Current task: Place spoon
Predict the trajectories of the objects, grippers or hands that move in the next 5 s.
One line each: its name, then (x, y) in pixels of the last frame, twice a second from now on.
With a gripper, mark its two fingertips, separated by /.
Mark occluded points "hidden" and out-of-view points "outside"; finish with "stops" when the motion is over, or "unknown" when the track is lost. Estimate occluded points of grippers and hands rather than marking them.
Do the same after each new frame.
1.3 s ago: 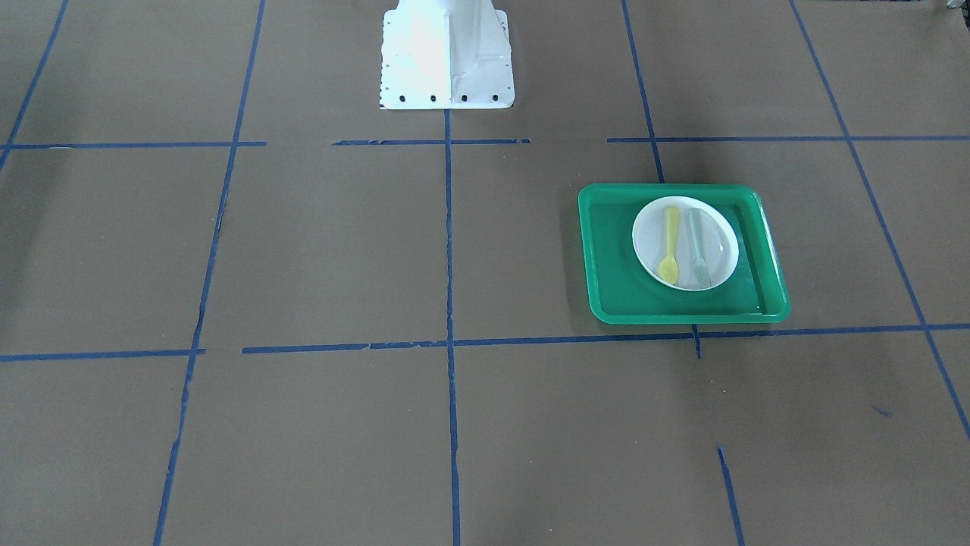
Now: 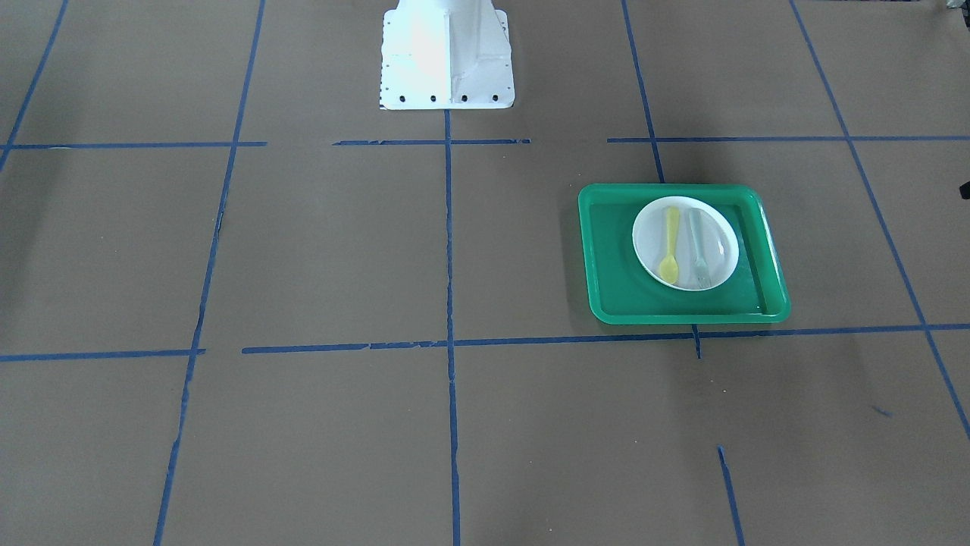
yellow plastic spoon: (670, 249) (670, 249) (670, 249) (670, 249) (670, 249) (670, 248) (670, 247) (658, 244) (633, 243) (619, 253) (615, 255)
robot's left gripper: outside/(965, 195) (880, 230)/(830, 213) (740, 251)/(690, 237) (699, 251)/(655, 239) (695, 259)/(653, 249) (689, 262)/(656, 254) (676, 259)/(668, 257) (666, 251)/(658, 249) (635, 251)/(627, 250) (622, 262)/(614, 261) (618, 264)/(610, 264)

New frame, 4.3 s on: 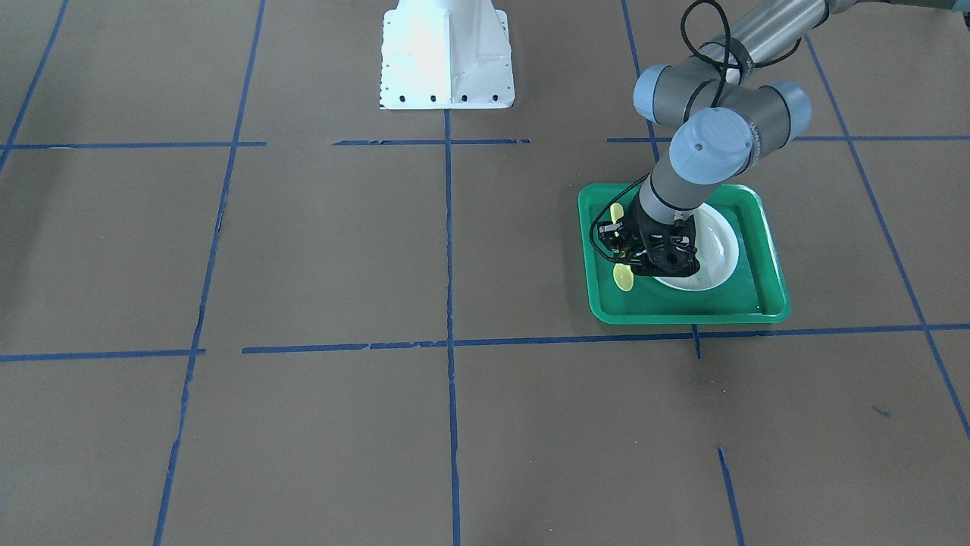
robot's left gripper: (624, 260)/(616, 259) (619, 264)/(611, 264) (619, 264)/(605, 264) (683, 280)/(634, 277) (864, 292)/(804, 286) outside outside outside outside stops

